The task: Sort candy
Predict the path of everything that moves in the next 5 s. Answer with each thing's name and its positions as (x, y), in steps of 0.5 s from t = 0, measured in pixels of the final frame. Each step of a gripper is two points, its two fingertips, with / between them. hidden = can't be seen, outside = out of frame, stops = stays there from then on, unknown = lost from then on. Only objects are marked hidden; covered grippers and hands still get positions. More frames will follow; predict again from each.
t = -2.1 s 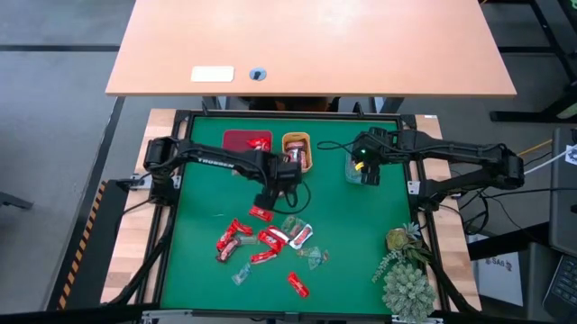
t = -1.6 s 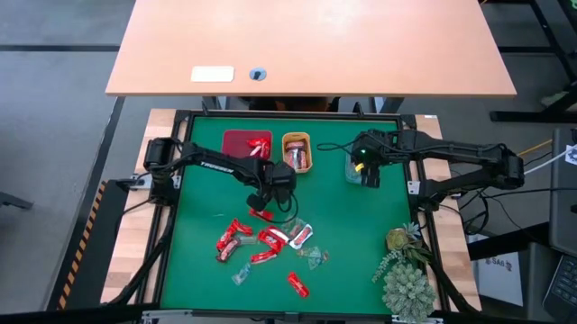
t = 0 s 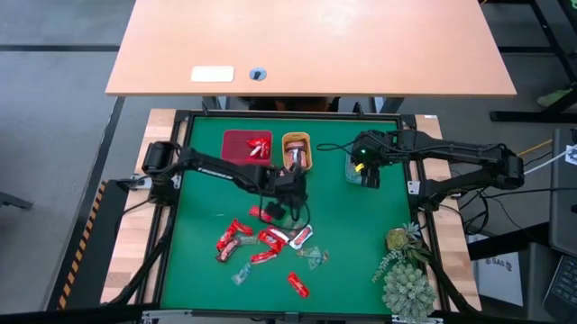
red KitKat bar: (261, 213) (261, 213) (261, 213) (261, 213) (261, 213) (261, 213) (261, 213) (261, 213) (263, 213) (269, 207) (277, 184)
robot's left gripper: (302, 190)/(299, 195) (304, 153)/(302, 158) (300, 144)/(300, 150) (301, 146)/(302, 157) (298, 180)/(300, 192) (272, 212)/(271, 223) (264, 208)/(262, 219) (264, 209)/(261, 220) (263, 211)/(262, 219) (269, 207)/(268, 216) (275, 184)/(275, 193)

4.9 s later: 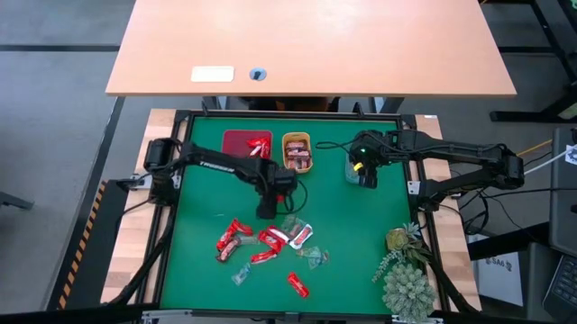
red KitKat bar: (276, 195) (278, 169) hidden hidden hidden hidden hidden hidden hidden hidden hidden
silver and brown chocolate bar: (301, 236) (301, 236) (301, 236) (301, 236) (301, 236) (301, 236) (301, 236) (301, 238) (301, 240) (300, 234) (297, 225)
robot's left gripper: (274, 193)/(274, 202) (270, 152)/(270, 161) (259, 136)/(261, 146) (257, 135)/(262, 146) (262, 140)/(267, 152) (263, 141)/(268, 152) (266, 140)/(271, 151) (269, 139)/(274, 150) (269, 139)/(274, 150) (268, 138)/(273, 149) (257, 128)/(262, 140)
robot's right gripper: (356, 168)/(359, 155) (353, 183)/(353, 171) (353, 184)/(353, 172) (344, 192)/(341, 179) (330, 222)/(325, 208) (316, 233)/(309, 220) (310, 240)/(303, 228) (311, 243)/(303, 233) (310, 242)/(304, 234) (309, 241)/(305, 236) (307, 233)/(303, 227)

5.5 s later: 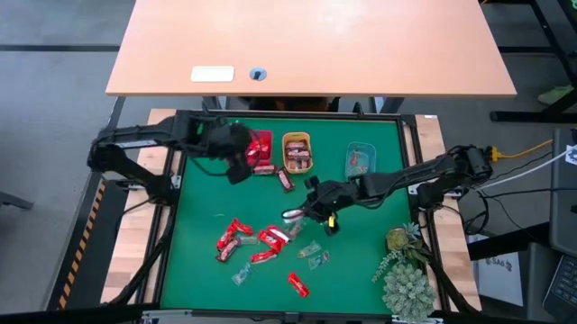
silver and brown chocolate bar: (295, 215) (294, 187) (297, 160) stops
robot's left gripper: (243, 144)/(248, 157) (232, 175)/(238, 188) (235, 199)/(240, 212) (236, 201)/(241, 214) (237, 202)/(241, 214) (241, 207)/(244, 220) (246, 217)/(247, 231) (246, 221)/(246, 234) (248, 226)/(248, 233) (257, 223)/(258, 228) (278, 199)/(278, 203)
robot's right gripper: (302, 214)/(299, 208) (301, 186)/(299, 179) (304, 158)/(304, 151) (304, 161)/(304, 155) (305, 163)/(304, 152) (305, 164)/(305, 151) (304, 168)/(303, 155) (301, 189)/(298, 175) (315, 213)/(311, 199) (328, 223)/(324, 209) (334, 232)/(330, 218)

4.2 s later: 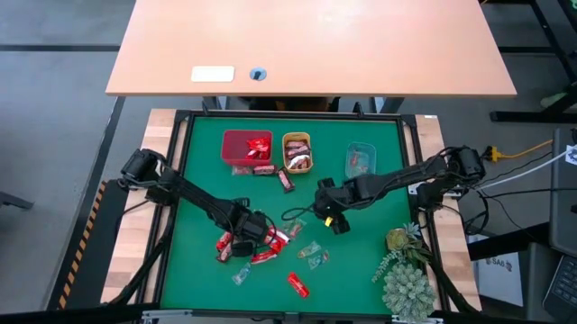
red KitKat bar: hidden hidden (284, 177) (274, 160) (262, 138) (262, 139) hidden hidden hidden hidden hidden
robot's left gripper: (249, 227)/(249, 232) (264, 217)/(265, 222) (281, 178)/(282, 183) (260, 140)/(262, 145) (253, 129)/(256, 136) (254, 129)/(258, 139) (257, 133)/(261, 143) (260, 138)/(264, 148) (264, 143)/(268, 153) stops
robot's right gripper: (323, 218)/(319, 204) (330, 226)/(327, 212) (336, 239)/(331, 225) (340, 250)/(335, 236) (333, 258)/(327, 244) (328, 263)/(322, 249) (328, 265)/(321, 251) (329, 266)/(321, 253) (337, 264)/(326, 253) (325, 258)/(316, 246) (313, 247)/(305, 235)

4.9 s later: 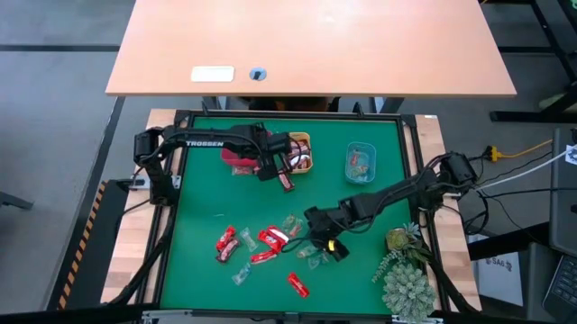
clear wrapped hard candy: (309, 249) (309, 251) (309, 252) (309, 253) (309, 244) (318, 212) (329, 182) (341, 172) (352, 163) (357, 159) (357, 159)
robot's left gripper: (266, 146)/(268, 156) (265, 144)/(268, 155) (265, 144)/(269, 155) (266, 144)/(270, 155) (267, 144)/(270, 155) (267, 144)/(270, 155) (267, 144)/(270, 154) (267, 144)/(271, 154) (268, 144)/(271, 155) (270, 149)/(273, 160) (279, 174)/(281, 185)
robot's right gripper: (315, 250)/(307, 237) (316, 256)/(309, 243) (316, 255)/(308, 243) (317, 256)/(312, 249) (315, 247)/(313, 244) (321, 218)/(320, 215) (338, 178)/(338, 176) (364, 158)/(365, 156) (367, 156)/(367, 154) stops

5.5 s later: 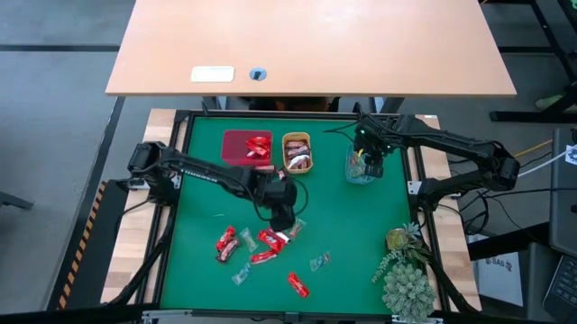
clear wrapped hard candy: hidden (288, 223) (288, 222) (287, 221) (287, 222) (288, 222) (290, 221) (304, 213) (319, 203) (324, 198) (323, 201)
robot's left gripper: (285, 201)/(288, 212) (282, 219)/(286, 229) (281, 218)/(284, 228) (283, 219)/(285, 228) (284, 221)/(286, 229) (285, 224)/(287, 231) (286, 227)/(286, 227) (302, 219)/(302, 219) (314, 209)/(314, 209) (320, 205)/(320, 205) (319, 211)/(319, 211)
robot's right gripper: (366, 160)/(368, 151) (366, 160)/(368, 150) (364, 159)/(366, 149) (364, 159)/(366, 149) (364, 159)/(366, 149) (363, 160)/(365, 151) (348, 171)/(348, 163) (332, 183)/(330, 174) (328, 202)/(323, 193) (325, 198)/(323, 188) (321, 197)/(319, 186)

